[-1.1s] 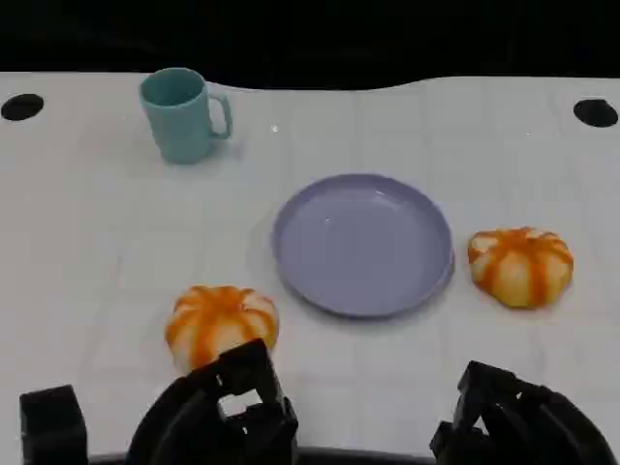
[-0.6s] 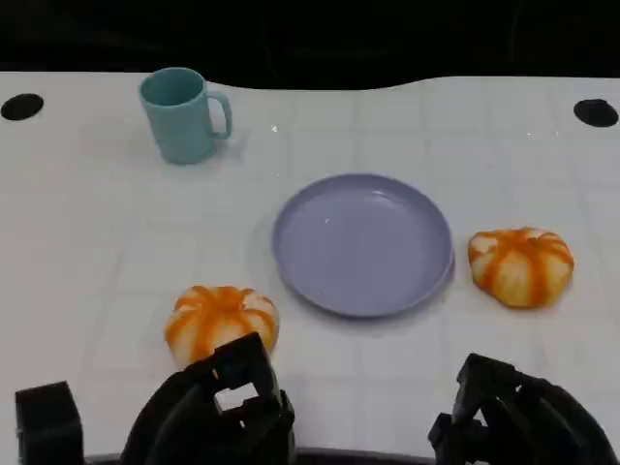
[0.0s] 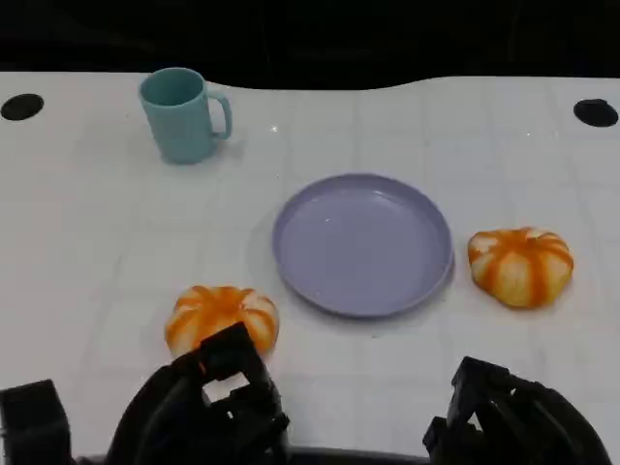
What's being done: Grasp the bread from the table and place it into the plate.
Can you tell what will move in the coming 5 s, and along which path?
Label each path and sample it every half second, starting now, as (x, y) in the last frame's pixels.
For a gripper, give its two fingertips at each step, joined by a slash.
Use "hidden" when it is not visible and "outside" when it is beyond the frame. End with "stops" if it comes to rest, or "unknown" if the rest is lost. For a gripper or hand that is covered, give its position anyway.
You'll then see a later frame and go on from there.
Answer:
orange-striped bread bun: (222, 330) (222, 330) (222, 330) (222, 330) (224, 329) (224, 326) (222, 321) (221, 316) (228, 261) (289, 210) (330, 227)
left gripper: (284, 423)/(273, 396) (265, 407)/(274, 339) (247, 391)/(274, 282) (230, 379)/(262, 269) (224, 373)/(252, 287) (228, 368)/(249, 294) (234, 362)/(246, 294) (239, 357)/(243, 294) (243, 310)/(244, 250) (294, 263)/(302, 203) (325, 269)/(349, 200)

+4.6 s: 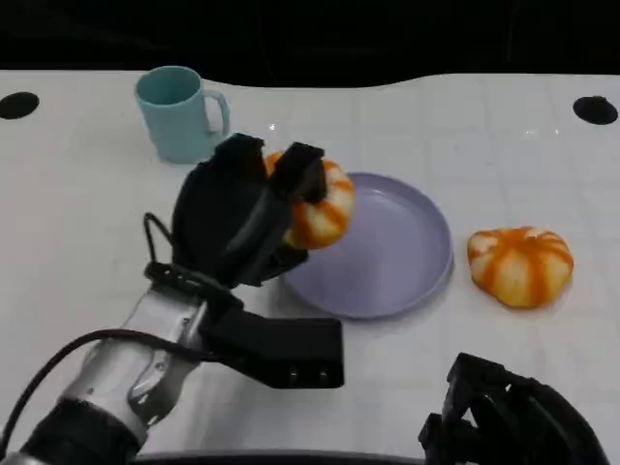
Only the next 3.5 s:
orange-striped bread bun: (304, 200) (336, 233) (368, 267) stops
left gripper: (306, 254)/(317, 194) (329, 272)/(356, 202) (353, 291)/(396, 209) (353, 279)/(392, 171) (342, 293)/(356, 199) (330, 336)/(329, 264) (319, 380)/(303, 328) (307, 424)/(277, 393)

